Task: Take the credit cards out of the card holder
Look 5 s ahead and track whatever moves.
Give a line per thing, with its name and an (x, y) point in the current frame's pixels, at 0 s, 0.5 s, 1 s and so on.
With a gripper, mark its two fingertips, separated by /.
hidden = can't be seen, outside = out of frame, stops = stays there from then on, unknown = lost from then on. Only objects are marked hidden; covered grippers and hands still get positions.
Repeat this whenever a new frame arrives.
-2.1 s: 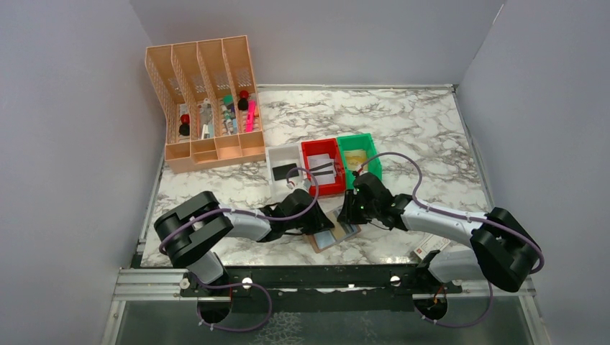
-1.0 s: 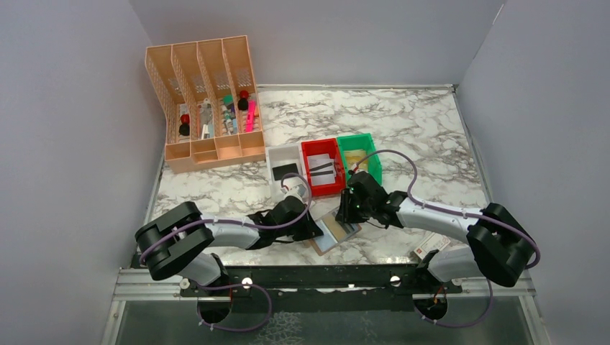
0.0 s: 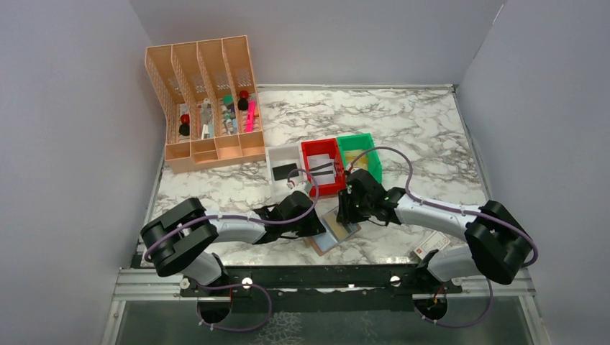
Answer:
brown card holder: (333, 231) (327, 234) (326, 236) (326, 236) (324, 236) (319, 236) (315, 235) (312, 234) stops
robot's left gripper: (324, 229)/(325, 229) (324, 228)/(328, 228) (324, 228)/(330, 227) (324, 227)/(332, 226) (322, 229)/(325, 229) (319, 230)/(319, 230) (313, 230)/(313, 230) (310, 229)/(310, 229) (307, 228)/(307, 228) (302, 224)/(302, 224) (301, 228)/(303, 228)
robot's right gripper: (337, 220)/(345, 219) (336, 233)/(343, 233) (334, 235)/(340, 235) (334, 235)/(340, 235) (330, 235)/(337, 236) (329, 233)/(334, 234) (331, 229)/(337, 230) (325, 221)/(328, 220) (325, 223)/(328, 222) (325, 221)/(328, 221) (318, 225)/(323, 224)

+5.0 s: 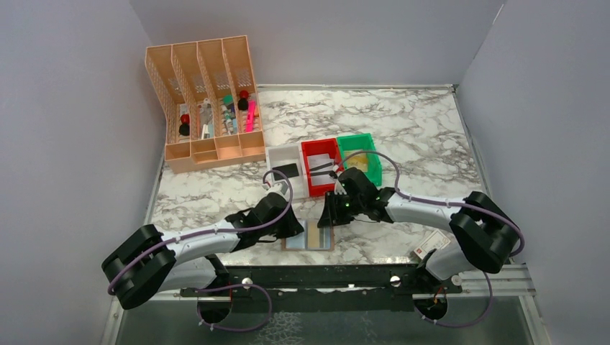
brown card holder: (308, 234) (306, 235) (304, 235) (303, 235) (302, 237) (297, 238) (293, 237) stops

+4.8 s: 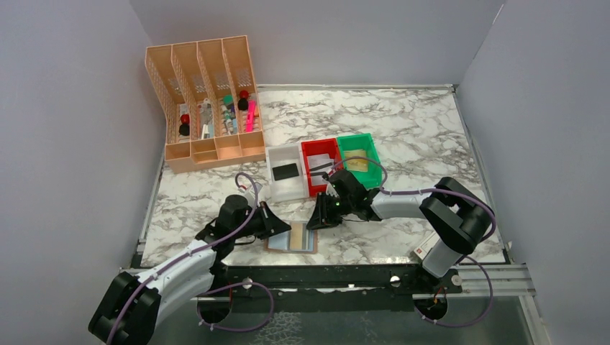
brown card holder: (291, 236) (291, 236) (290, 237) (288, 237) (286, 236) (285, 236) (284, 236) (282, 236) stops
robot's left gripper: (290, 226)/(290, 226) (286, 232)/(291, 230) (286, 232)/(292, 230) (281, 222)/(289, 220) (276, 228)/(281, 226) (277, 231)/(280, 230) (278, 231)/(280, 230) (278, 231)/(279, 231) (276, 231)/(279, 229) (277, 229)/(280, 228) (275, 233)/(276, 232)
robot's right gripper: (309, 226)/(314, 227) (309, 227)/(314, 227) (310, 228)/(315, 228) (303, 232)/(308, 231) (301, 231)/(305, 231) (296, 229)/(302, 228) (298, 231)/(303, 230) (295, 235)/(299, 234) (295, 229)/(295, 229) stops

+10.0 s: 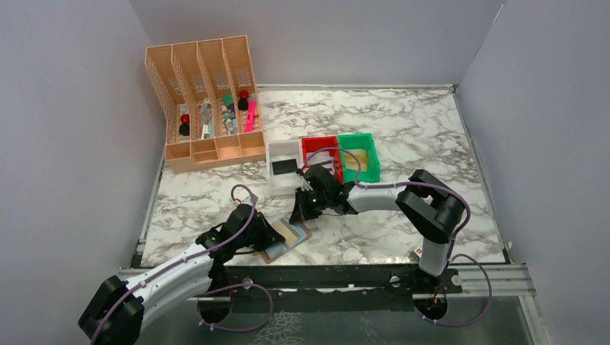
robot's right gripper: (292, 223)/(292, 223) (299, 227)/(299, 227) (303, 229)/(305, 229) (302, 235)/(303, 234) (301, 234)/(303, 234) (305, 232)/(306, 232) stops

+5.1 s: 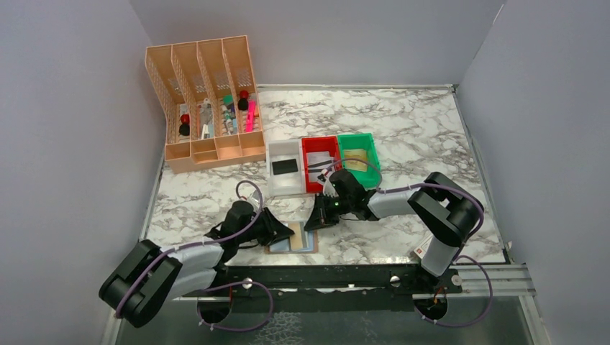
robot's left gripper: (293, 233)/(294, 231) (294, 233)/(294, 233) (289, 228)/(289, 228) (284, 226)/(288, 224) (274, 225)/(280, 222) (274, 229)/(277, 228) (275, 229)/(278, 228) (279, 231)/(280, 230) (277, 230)/(278, 229) (265, 220)/(267, 219) (272, 222)/(276, 220)
robot's right gripper: (305, 229)/(306, 229) (307, 228)/(309, 228) (307, 227)/(309, 227) (307, 226)/(311, 227) (311, 230)/(315, 230) (308, 230)/(314, 229) (303, 233)/(309, 232) (298, 227)/(303, 227) (279, 226)/(284, 224) (287, 231)/(292, 228) (288, 231)/(294, 229)

